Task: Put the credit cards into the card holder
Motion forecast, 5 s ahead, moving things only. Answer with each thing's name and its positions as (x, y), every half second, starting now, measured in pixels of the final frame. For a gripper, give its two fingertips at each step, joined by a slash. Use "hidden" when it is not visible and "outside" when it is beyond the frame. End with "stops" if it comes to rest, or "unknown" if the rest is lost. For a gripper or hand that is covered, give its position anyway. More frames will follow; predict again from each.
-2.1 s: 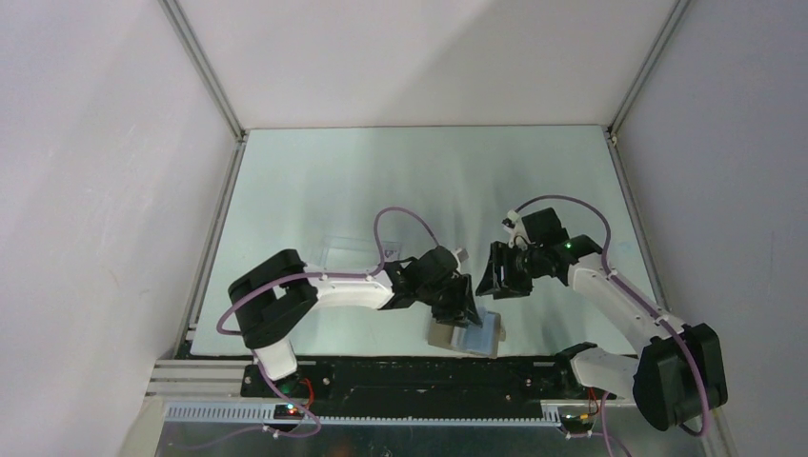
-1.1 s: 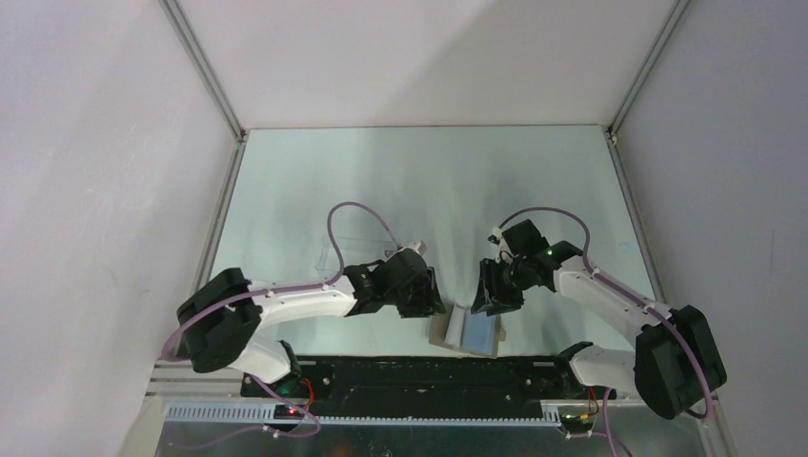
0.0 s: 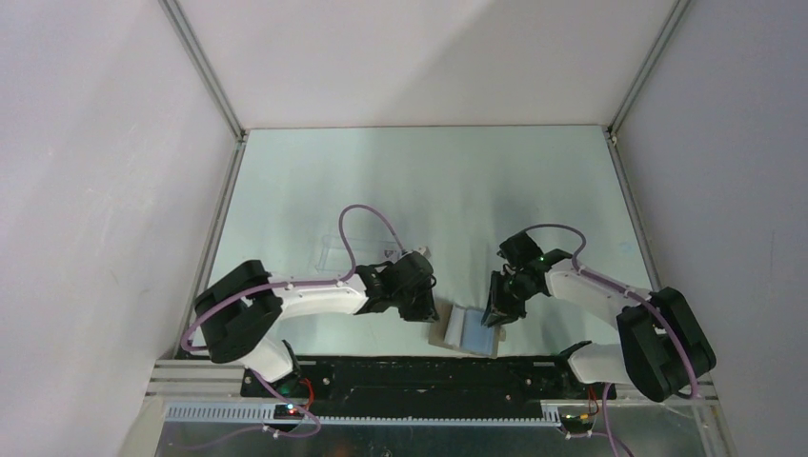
robot's left gripper: (436, 318)/(437, 318) (436, 319)/(437, 319) (435, 319)/(436, 319) (435, 320)/(436, 320) (435, 321)/(436, 321) (432, 308)/(437, 307) (397, 291)/(406, 289) (378, 275)/(388, 270) (368, 258)/(378, 252) (373, 257)/(381, 254) (373, 262)/(378, 260)
robot's right gripper: (483, 323)/(487, 324) (478, 320)/(494, 324) (485, 325)/(487, 325) (475, 324)/(475, 324) (461, 321)/(461, 321) (442, 324)/(448, 326) (413, 328)/(425, 330) (404, 327)/(426, 328) (403, 310)/(425, 312) (402, 278)/(420, 282) (394, 258)/(406, 262)

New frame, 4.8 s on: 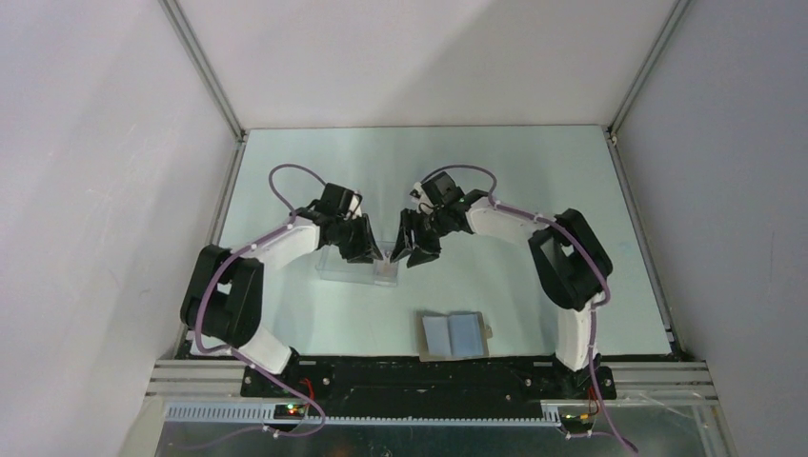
robot's left gripper: (373, 260)/(380, 257) (374, 263)/(375, 263) (378, 262)/(379, 261) (379, 262)/(382, 261) (382, 260)/(382, 260) (389, 250)/(389, 250) (379, 254)/(387, 252) (363, 250)/(375, 247) (364, 254)/(375, 250) (364, 258)/(374, 255) (368, 262)/(375, 259)
robot's right gripper: (393, 260)/(407, 264) (399, 260)/(403, 261) (399, 260)/(401, 261) (398, 260)/(401, 261) (400, 261)/(403, 262) (400, 262)/(403, 262) (400, 262)/(403, 263) (408, 256)/(415, 257) (391, 243)/(392, 242) (394, 262)/(394, 262) (395, 265)/(395, 265)

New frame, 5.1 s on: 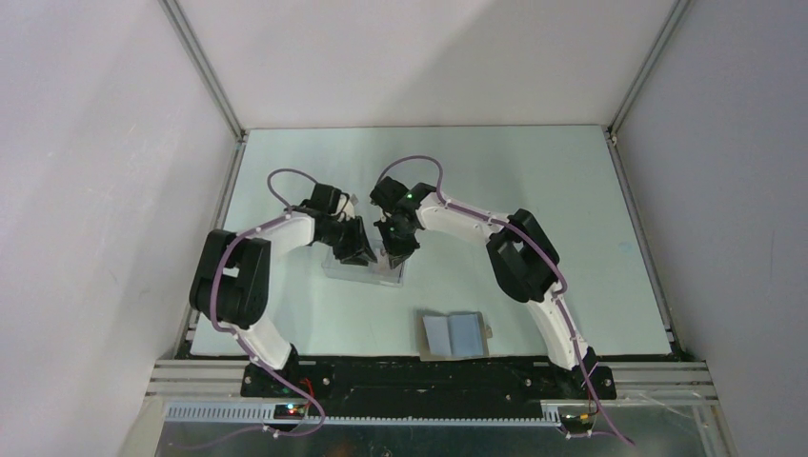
white credit card: (388, 263) (388, 263) (389, 261) (390, 258) (391, 256) (388, 240) (401, 237) (407, 239) (413, 245) (454, 294) (468, 315)
robot's left gripper: (369, 263)/(375, 260) (376, 261)/(377, 260) (379, 258)/(382, 257) (386, 264)/(386, 264) (385, 251)/(385, 251) (380, 239)/(380, 239) (399, 237)/(399, 237) (401, 238)/(401, 238) (402, 241)/(404, 240) (425, 295)/(429, 293) (442, 322)/(442, 322)
robot's right gripper: (395, 265)/(395, 265) (395, 265)/(395, 265) (396, 265)/(396, 265) (398, 265)/(398, 265) (394, 262)/(406, 259) (407, 232)/(426, 235) (415, 237)/(420, 241) (413, 239)/(414, 241) (411, 244)/(411, 244) (462, 299)/(462, 299) (470, 324)/(470, 324)

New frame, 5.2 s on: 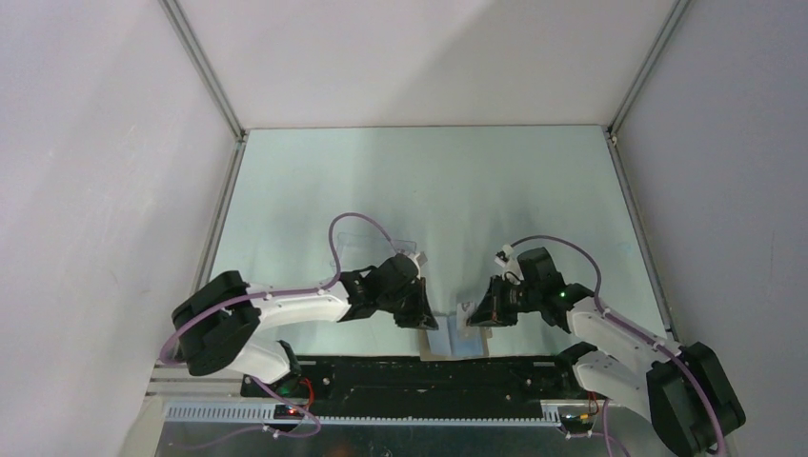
white credit card: (467, 317) (461, 319) (457, 321) (453, 328) (453, 327) (456, 322) (457, 320) (452, 323) (453, 328) (454, 333) (450, 338)
robot's left gripper: (437, 325)/(437, 325) (426, 334)/(426, 334) (420, 338)/(420, 338) stops
robot's right gripper: (468, 322)/(468, 322) (460, 321)/(460, 321) (455, 325)/(455, 325) (453, 330)/(453, 330) (452, 334)/(452, 334) (457, 323)/(457, 323) (459, 320)/(459, 320) (452, 327)/(452, 327) (451, 331)/(451, 331) (453, 340)/(453, 340) (452, 342)/(452, 342)

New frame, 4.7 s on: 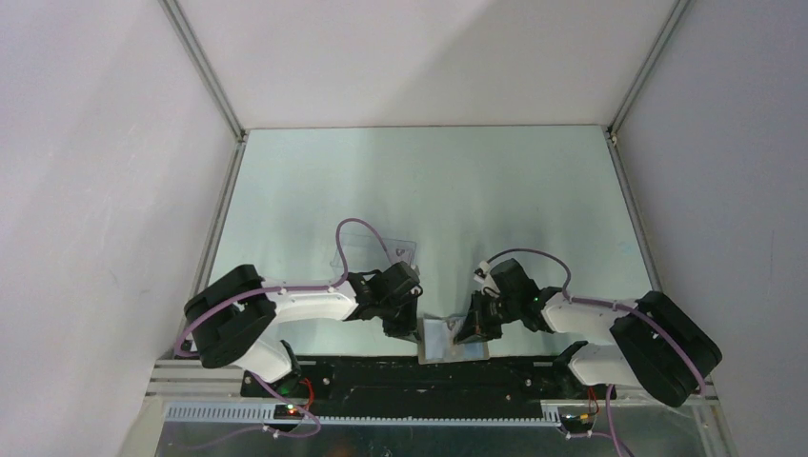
tan card holder with blue sleeves: (453, 338) (453, 341) (452, 345) (456, 342) (456, 342) (456, 342) (456, 342) (456, 343) (461, 344) (482, 346) (504, 345)
white credit card: (454, 336) (446, 341) (441, 343) (442, 342) (438, 342) (438, 342) (438, 342) (439, 342) (444, 343) (464, 346) hidden
robot's left gripper: (420, 340)/(420, 340) (420, 340)/(420, 340) (420, 340)/(420, 340) (422, 341)/(422, 341) (422, 341)/(422, 341) (419, 338)/(419, 338) (402, 323)/(417, 320) (412, 336)/(427, 331) (427, 330)/(439, 326) (452, 332)/(463, 330) (482, 337)/(494, 334)
robot's right gripper: (455, 342)/(455, 342) (445, 341)/(445, 341) (438, 346)/(444, 347) (435, 339)/(454, 343) (435, 342)/(449, 345) (432, 341)/(449, 344) (443, 338)/(467, 338) (475, 331)/(503, 333) (478, 332)/(501, 334) (480, 326)/(501, 331) (492, 304)/(511, 313)

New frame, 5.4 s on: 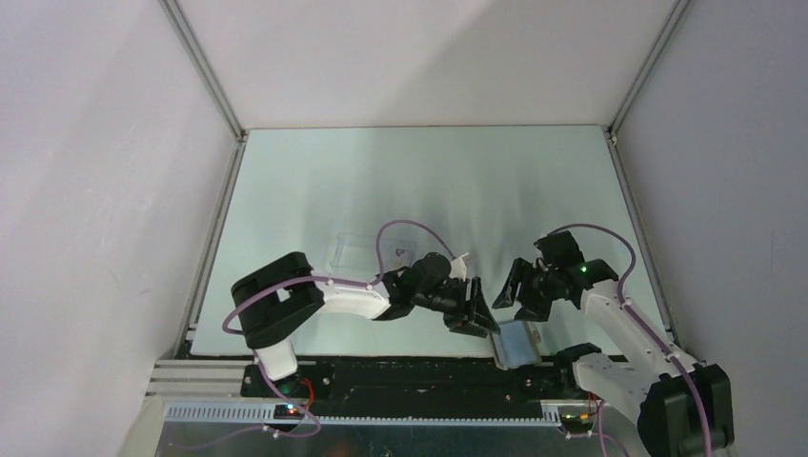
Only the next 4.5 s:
tan card holder with blue sleeves: (515, 343) (519, 342) (522, 342) (522, 341) (521, 340) (518, 340) (482, 331) (454, 320) stops
robot's left gripper: (488, 334)/(500, 331) (510, 323)/(522, 320) (517, 324)/(530, 321) (495, 320)/(511, 317) (488, 329)/(503, 325) (462, 320)/(475, 315) (436, 298)/(450, 295) (422, 306)/(436, 303) (435, 314)/(437, 313) (443, 322)/(443, 322)
robot's right gripper: (495, 306)/(514, 316) (508, 284)/(526, 297) (518, 280)/(536, 294) (516, 283)/(534, 297) (511, 306)/(523, 313) (511, 323)/(513, 323) (473, 311)/(473, 311) (438, 301)/(447, 304) (443, 303)/(461, 308) (453, 305)/(468, 310)

